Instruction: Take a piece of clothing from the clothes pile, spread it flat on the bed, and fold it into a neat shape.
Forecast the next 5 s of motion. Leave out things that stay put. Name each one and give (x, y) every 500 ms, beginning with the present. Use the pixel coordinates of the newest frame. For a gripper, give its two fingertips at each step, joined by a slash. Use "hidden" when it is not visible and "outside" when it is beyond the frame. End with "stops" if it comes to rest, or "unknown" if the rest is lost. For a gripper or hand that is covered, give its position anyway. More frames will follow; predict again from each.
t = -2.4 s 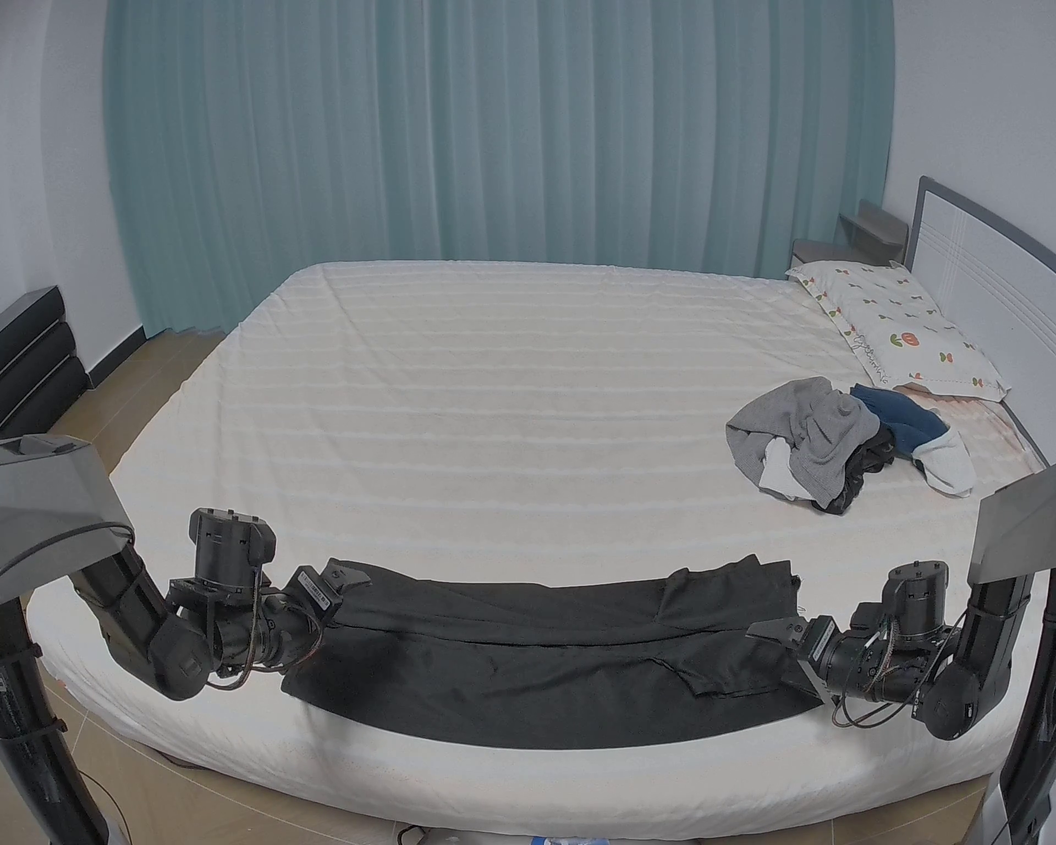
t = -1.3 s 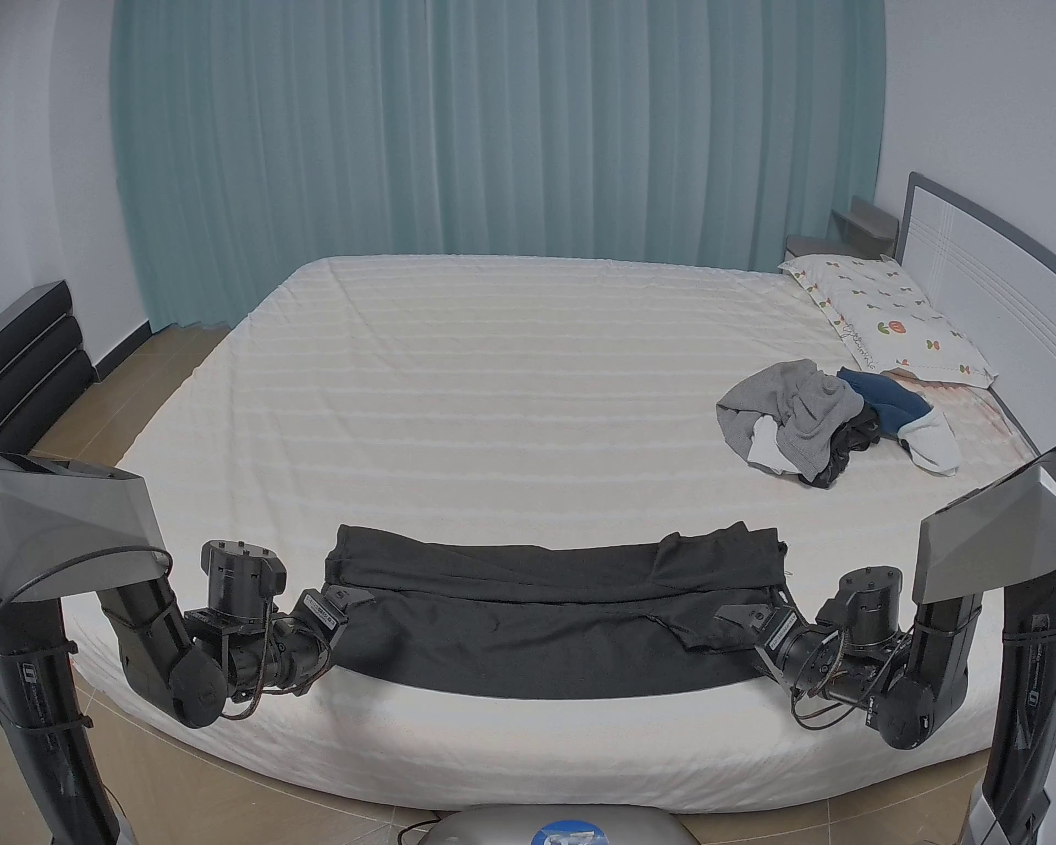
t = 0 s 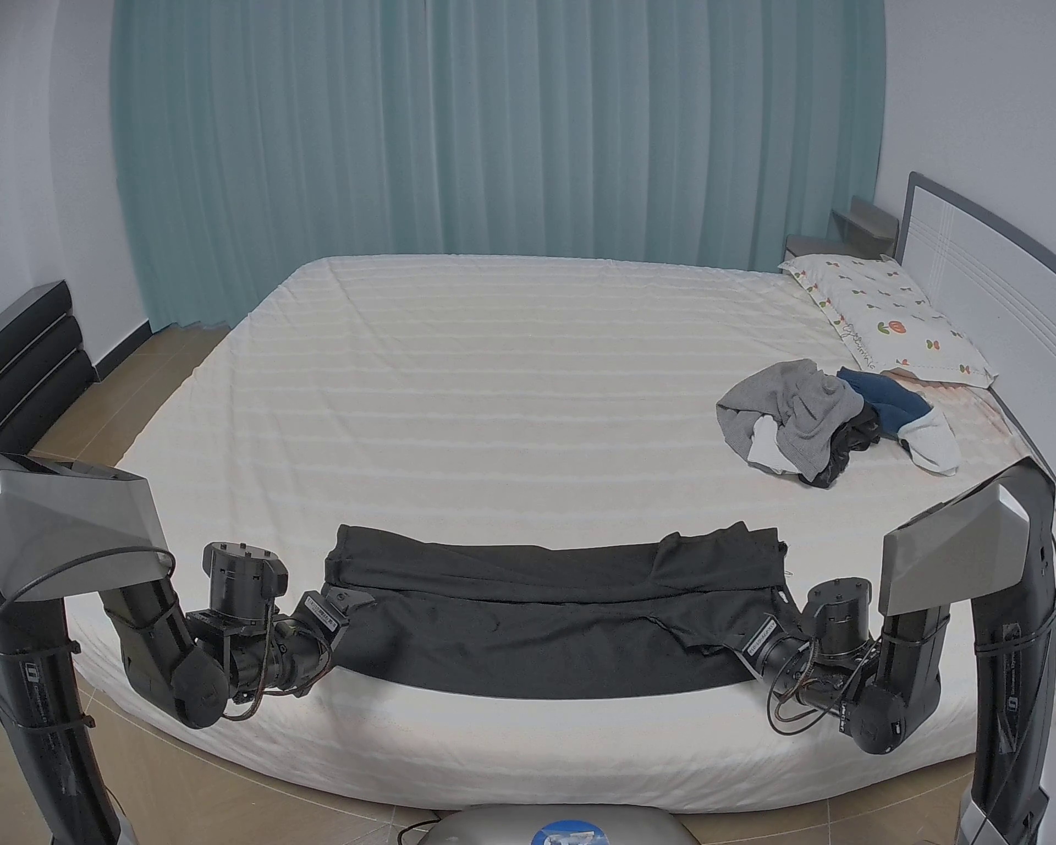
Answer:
robot's left gripper: (334, 659)/(371, 600) (334, 659)/(371, 600) (334, 659)/(371, 600) (334, 659)/(371, 599) (335, 659)/(371, 599) (325, 650)/(361, 591) (289, 647)/(332, 596) (302, 636)/(318, 620) (289, 646)/(292, 643) (256, 646)/(305, 602) (261, 597)/(294, 538)
robot's right gripper: (730, 633)/(732, 636) (739, 650)/(741, 653) (734, 616)/(770, 661) (769, 564)/(795, 616) (738, 567)/(766, 616) (755, 575)/(783, 624) (774, 568)/(799, 619) (775, 566)/(800, 617) (777, 568)/(802, 620) (782, 563)/(806, 615) (786, 562)/(810, 615)

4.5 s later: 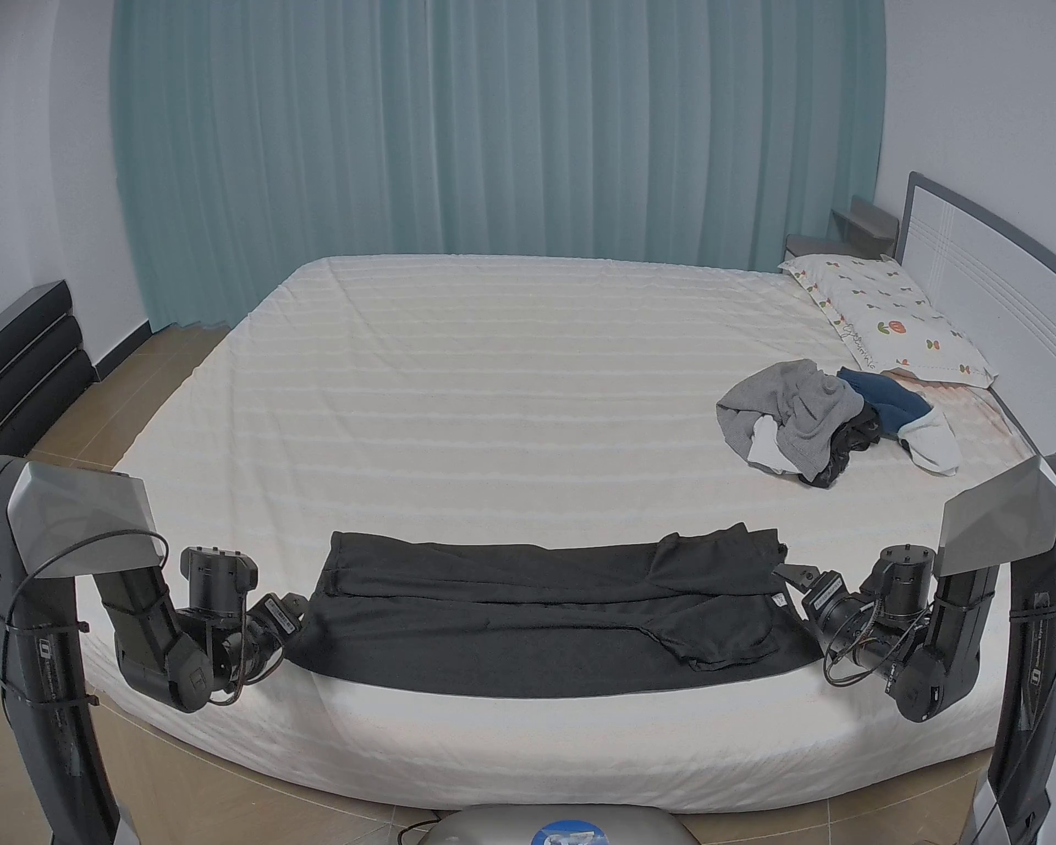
black shirt: (556, 616) (556, 616) (556, 632) (556, 649) stops
robot's left gripper: (256, 646)/(305, 602) (261, 597)/(294, 538) (262, 586)/(292, 525) (296, 578)/(334, 527) (317, 576)/(357, 530) (326, 561)/(332, 555) (320, 557)/(322, 555) (314, 552)/(316, 550) (300, 570)/(329, 537) (306, 596)/(352, 562) (307, 611)/(358, 585)

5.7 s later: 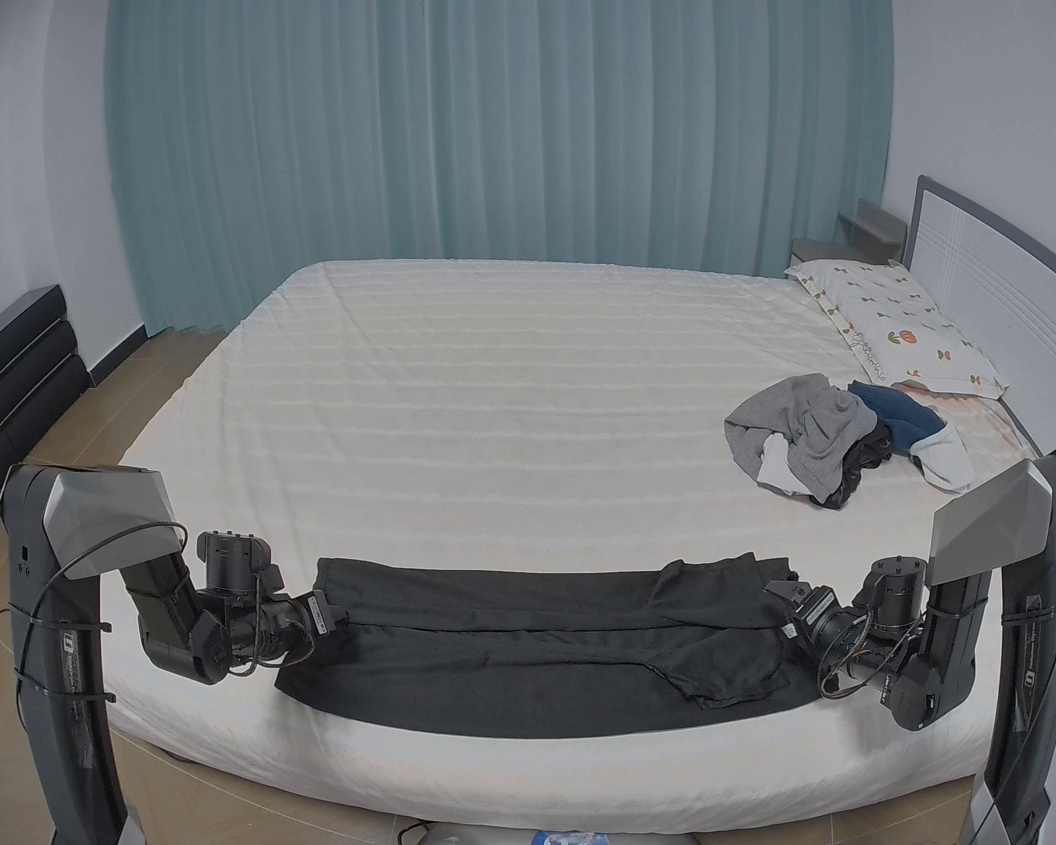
black shirt: (554, 647) (554, 647) (554, 647) (554, 647) (554, 647) (554, 644) (554, 633) (549, 622) (534, 623) (519, 624) (482, 622)
robot's left gripper: (327, 618)/(345, 611) (327, 611)/(331, 609) (312, 616)/(349, 602) (327, 610)/(348, 604) (326, 610)/(331, 608) (318, 600)/(322, 598) (319, 594)/(323, 593) (329, 580)/(333, 578) (340, 566)/(344, 564) (377, 547)/(382, 545) (450, 532)/(455, 530)

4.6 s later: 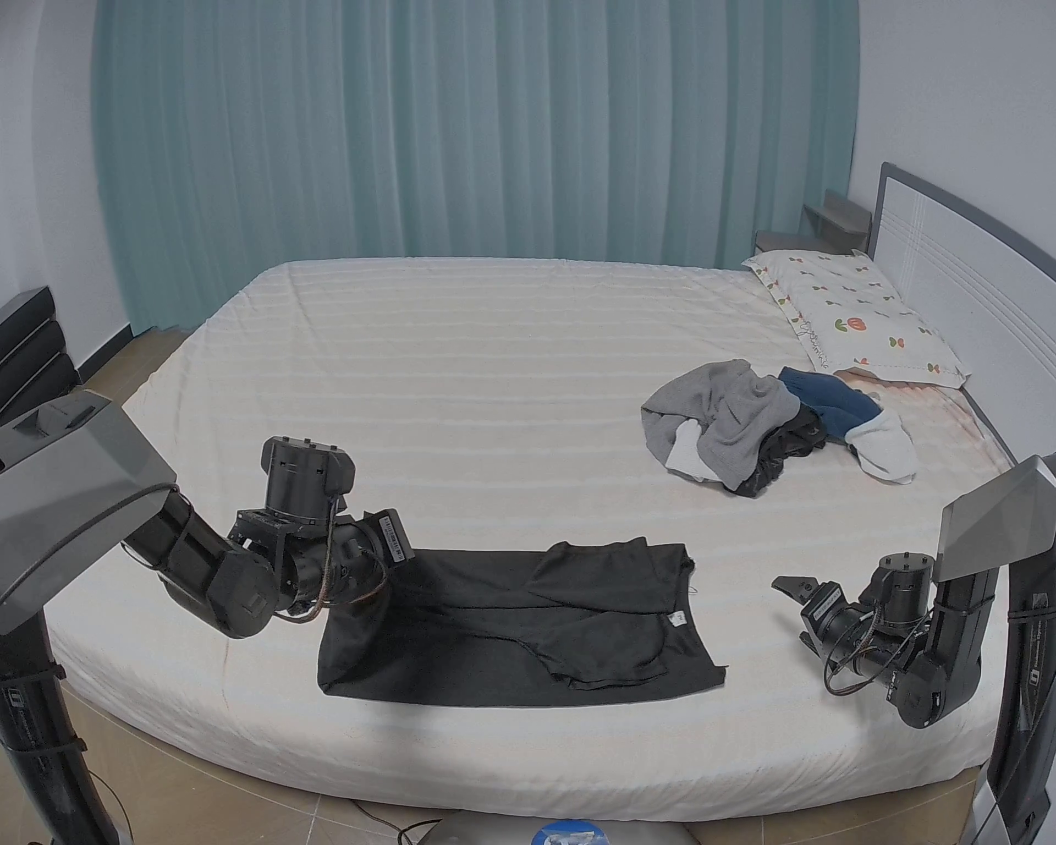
black shirt: (516, 624) (472, 621) (439, 630) (437, 632) (439, 632) (441, 621) (448, 608) (477, 606) (553, 606) (629, 607) (639, 609)
robot's left gripper: (391, 541)/(396, 539) (466, 531)/(472, 529) (496, 550)/(517, 542) (485, 569)/(559, 536) (418, 599)/(484, 553) (362, 621)/(405, 561) (351, 617)/(387, 553) (335, 611)/(366, 547) (335, 620)/(367, 556) stops
robot's right gripper: (780, 576)/(805, 628) (778, 578)/(804, 630) (777, 579)/(803, 631) (777, 580)/(803, 631) (776, 583)/(802, 634) (776, 585)/(802, 636) (775, 583)/(802, 634) (753, 576)/(789, 620) (685, 580)/(741, 609) (628, 555)/(697, 574) (641, 548)/(714, 558)

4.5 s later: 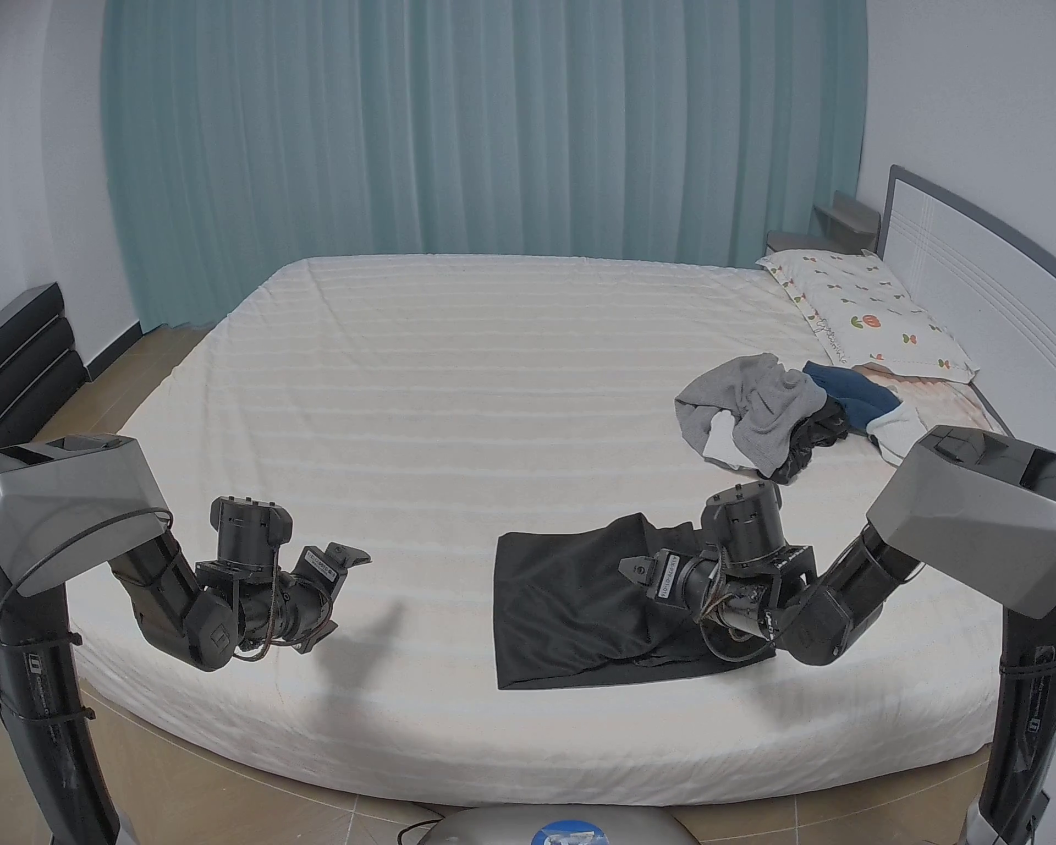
black shirt: (629, 607) (639, 609) (650, 611) (658, 612) stops
robot's right gripper: (628, 555)/(697, 574) (641, 548)/(714, 558) (677, 567)/(718, 572) (723, 580)/(727, 580) (767, 622)/(771, 623) (767, 640)/(797, 643) (750, 609)/(808, 633) (763, 607)/(792, 621) (796, 628)/(799, 629) (793, 625)/(817, 637) (743, 541)/(787, 583)

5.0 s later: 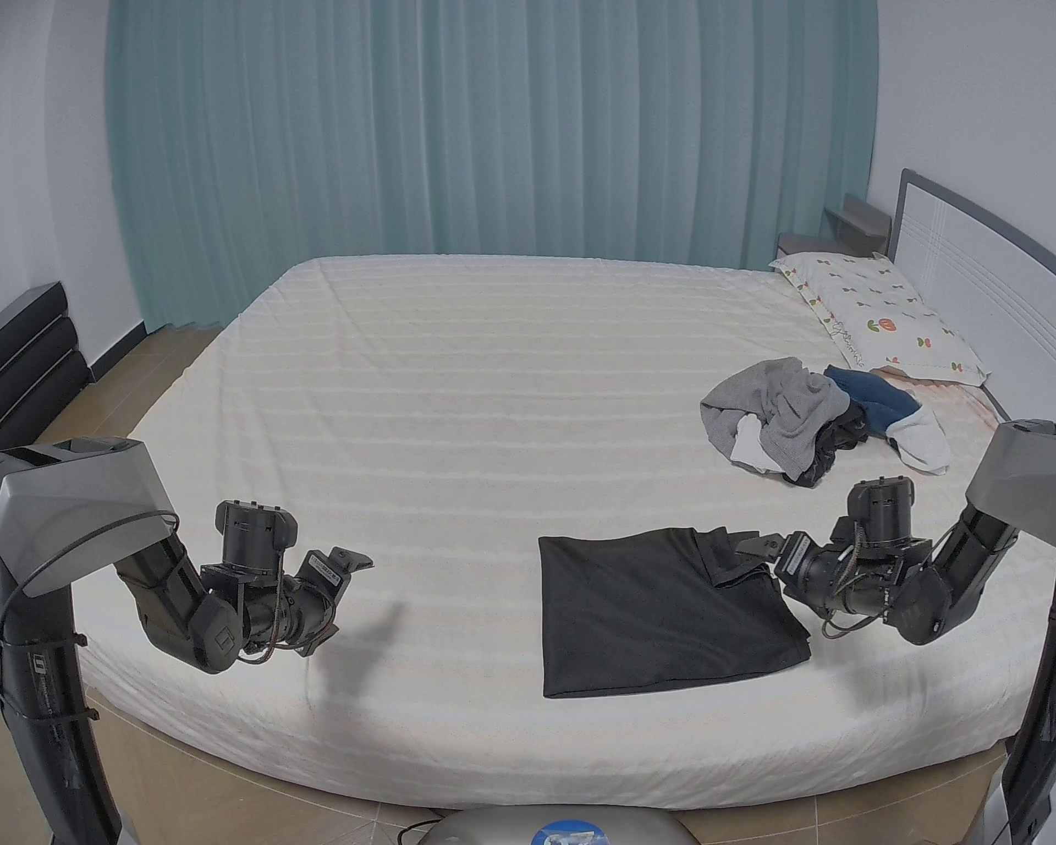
robot's right gripper: (743, 541)/(787, 583) (689, 547)/(734, 585) (702, 496)/(742, 540) (740, 474)/(774, 520) (726, 493)/(761, 525) (758, 514)/(760, 515) (768, 507)/(770, 509) (754, 487)/(789, 523) (764, 544)/(801, 579) (785, 600)/(819, 624) (807, 633)/(809, 634)

